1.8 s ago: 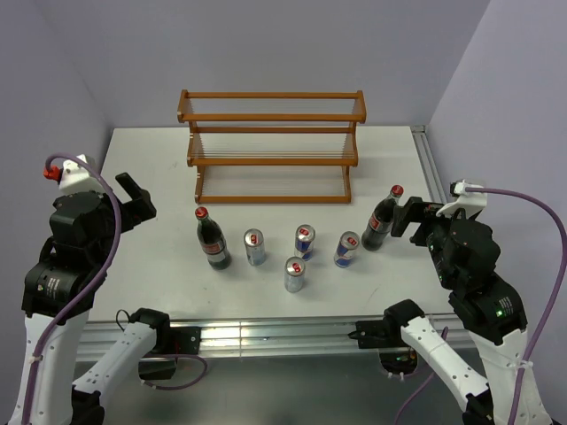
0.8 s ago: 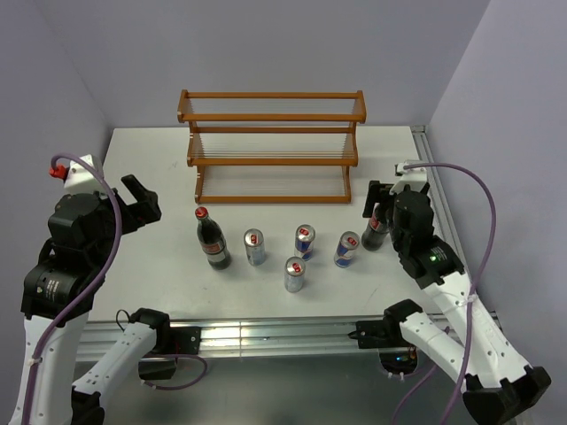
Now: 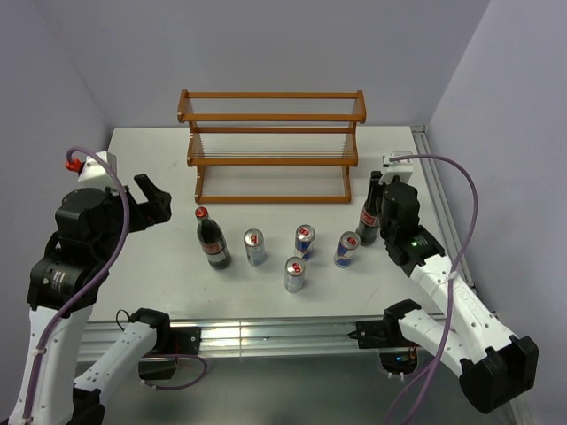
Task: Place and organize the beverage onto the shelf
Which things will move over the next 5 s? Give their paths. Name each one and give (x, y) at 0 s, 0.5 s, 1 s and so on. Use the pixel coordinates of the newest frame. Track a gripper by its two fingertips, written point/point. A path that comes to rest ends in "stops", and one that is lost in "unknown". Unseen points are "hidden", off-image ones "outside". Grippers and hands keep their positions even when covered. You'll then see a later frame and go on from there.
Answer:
glass Coca-Cola bottle: (371, 215) (366, 197) (362, 180) (366, 180) (361, 195) (354, 201) (348, 202) (334, 200) (305, 160) (246, 95) (207, 68)
robot's left gripper: (134, 202)/(170, 194) (154, 165)/(188, 161) (200, 139)/(231, 141) (296, 154)/(319, 180) (338, 181)/(357, 213) (344, 187)/(362, 218) (349, 193)/(362, 215) (334, 186)/(351, 207) (306, 160)/(327, 175) (228, 71)/(255, 76) (192, 60)/(218, 61)
robot's right gripper: (374, 182)/(385, 182) (363, 176)/(375, 174) (364, 146)/(376, 144) (369, 136)/(382, 133) (360, 154)/(373, 150) (352, 168)/(363, 163) (344, 169)/(355, 163) (335, 156)/(350, 149) (362, 148)/(396, 138) (377, 168)/(413, 162) (372, 175)/(408, 170)

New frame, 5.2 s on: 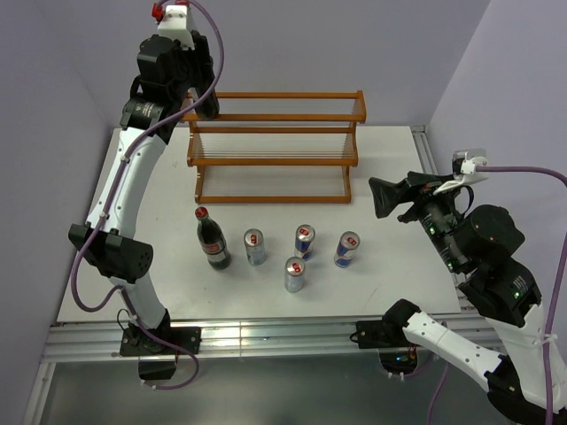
robot's left gripper: (186, 58)/(211, 58) (189, 53)/(213, 54) (190, 50)/(214, 52) (185, 52)/(209, 53) (183, 53)/(208, 55) (174, 45)/(207, 49) (164, 35)/(203, 40) (141, 46)/(182, 43) (107, 127)/(145, 114) (107, 186)/(147, 177) (120, 206)/(158, 198)
robot's right gripper: (370, 176)/(406, 171) (368, 178)/(403, 173) (364, 180)/(400, 174) (362, 181)/(398, 175) (360, 181)/(395, 174) (359, 181)/(395, 175) (359, 181)/(395, 175) (337, 185)/(369, 174) (278, 207)/(300, 187) (223, 236)/(242, 210) (198, 241)/(214, 220)

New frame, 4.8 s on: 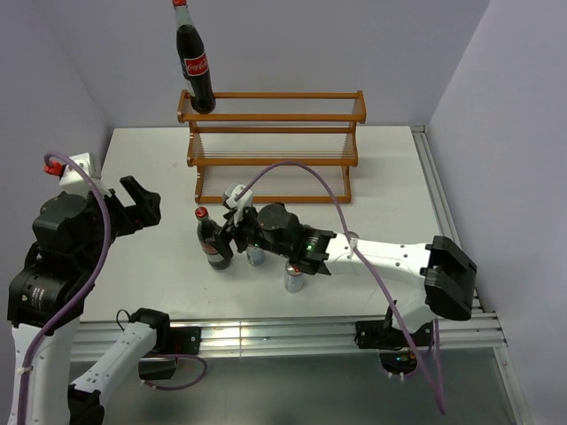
glass Coca-Cola bottle: (213, 241) (211, 241) (210, 242) (212, 248) (211, 251) (211, 251) (211, 251) (211, 251) (210, 251) (200, 254) (198, 235)
robot's left gripper: (120, 203)/(158, 195) (122, 208)/(160, 200) (127, 209)/(164, 202) (132, 202)/(169, 198) (146, 191)/(180, 190) (151, 200)/(185, 199) (171, 217)/(206, 217) (183, 225)/(213, 226) (196, 227)/(206, 227) (189, 229)/(199, 230) (184, 213)/(196, 215)
robot's right gripper: (206, 240)/(224, 217) (192, 233)/(207, 215) (192, 228)/(201, 215) (194, 223)/(202, 210) (253, 135)/(253, 135) (236, 182)/(256, 164) (255, 207)/(282, 191) (263, 210)/(291, 195) (263, 215)/(289, 199) (248, 222)/(271, 202) (216, 245)/(231, 218)

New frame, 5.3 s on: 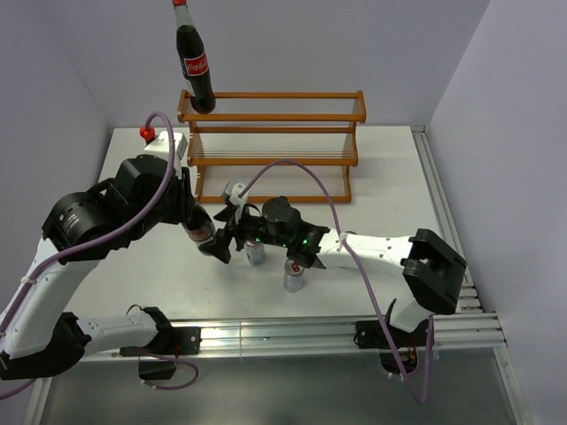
glass Coca-Cola bottle: (197, 223) (196, 221) (198, 227) (218, 236) (265, 183) (315, 110) (336, 69) (348, 62) (352, 59) stops
robot's left gripper: (182, 199)/(193, 201) (185, 197)/(197, 199) (170, 173)/(199, 177) (126, 149)/(172, 143) (137, 161)/(178, 152) (160, 189)/(195, 184) (165, 188)/(200, 184) (167, 188)/(202, 184) stops
robot's right gripper: (199, 246)/(213, 218) (180, 232)/(192, 210) (178, 241)/(189, 218) (197, 246)/(209, 221) (247, 178)/(269, 161) (299, 102)/(325, 94) (324, 58)/(350, 55) (336, 53)/(360, 52) (338, 51)/(362, 48) stops

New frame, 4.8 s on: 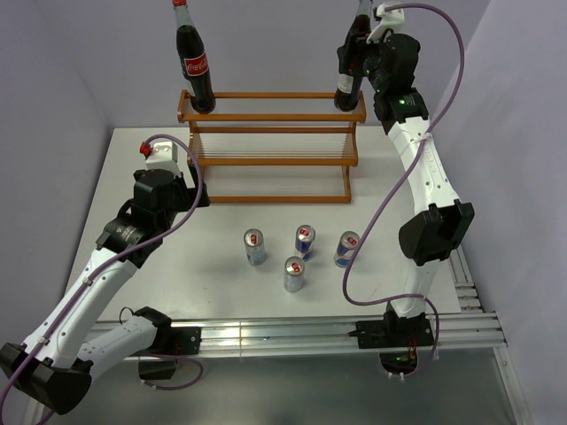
blue and silver Red Bull can: (346, 250) (346, 250) (346, 250) (346, 250) (346, 250) (346, 250) (346, 250) (347, 250) (350, 241) (344, 209) (305, 203)
robot's left gripper: (170, 189)/(205, 185) (170, 189)/(204, 185) (170, 189)/(204, 185) (167, 188)/(202, 184) (161, 188)/(196, 182) (159, 188)/(194, 182) (161, 189)/(196, 183) (165, 190)/(199, 185) (185, 180)/(220, 178) (262, 203)/(290, 222) (279, 204)/(305, 234)
robot's right gripper: (340, 49)/(364, 47) (338, 51)/(368, 47) (342, 42)/(376, 38) (354, 44)/(392, 40) (341, 154)/(372, 151) (334, 231)/(366, 227) (336, 238)/(365, 238) (342, 242)/(360, 242) (345, 231)/(365, 231) (347, 193)/(369, 191) (300, 199)/(322, 189)

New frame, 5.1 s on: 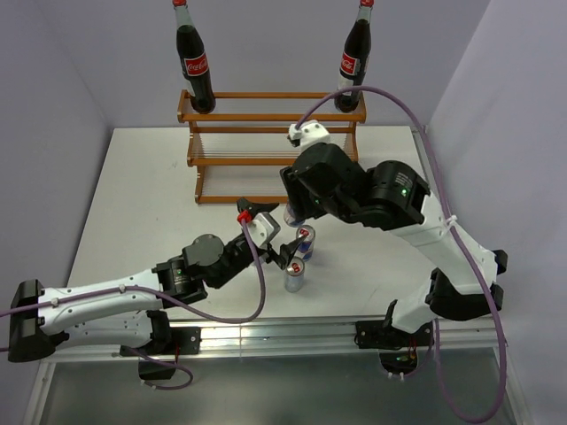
blue and silver Red Bull can: (296, 205) hidden hidden (271, 215) (256, 168) (239, 99) (241, 84) stops
robot's left gripper: (279, 205)/(306, 235) (278, 212)/(296, 228) (277, 219)/(293, 234) (266, 211)/(284, 224) (240, 178)/(260, 185) (231, 102)/(252, 104) (234, 89)/(253, 90) (234, 90)/(252, 92) (232, 86)/(250, 88) (228, 85)/(257, 89) (223, 84)/(257, 87)
robot's right gripper: (293, 202)/(315, 191) (279, 217)/(300, 204) (278, 224)/(298, 211) (270, 226)/(301, 206) (327, 216)/(357, 199) (323, 226)/(352, 210) (325, 227)/(354, 211) (321, 227)/(349, 210) (317, 226)/(346, 209) (312, 225)/(342, 207) (308, 220)/(340, 206)

